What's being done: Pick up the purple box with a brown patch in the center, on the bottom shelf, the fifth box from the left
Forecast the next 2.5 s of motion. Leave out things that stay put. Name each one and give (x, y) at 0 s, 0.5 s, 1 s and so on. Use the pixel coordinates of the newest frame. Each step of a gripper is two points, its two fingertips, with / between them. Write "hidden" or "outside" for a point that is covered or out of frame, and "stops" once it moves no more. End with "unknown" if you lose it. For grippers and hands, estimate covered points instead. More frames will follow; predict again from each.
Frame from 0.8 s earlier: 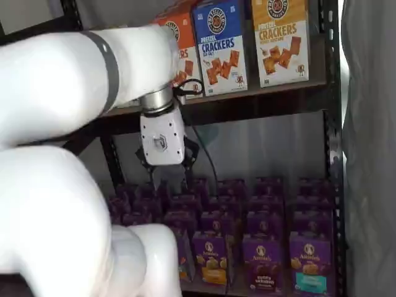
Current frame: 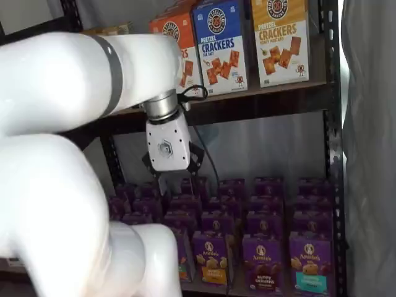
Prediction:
gripper: (165, 190)/(195, 188) (173, 199)/(202, 198) (181, 212)/(210, 212) (192, 230)/(220, 230) (203, 249)/(229, 249) (212, 252)/(237, 252)

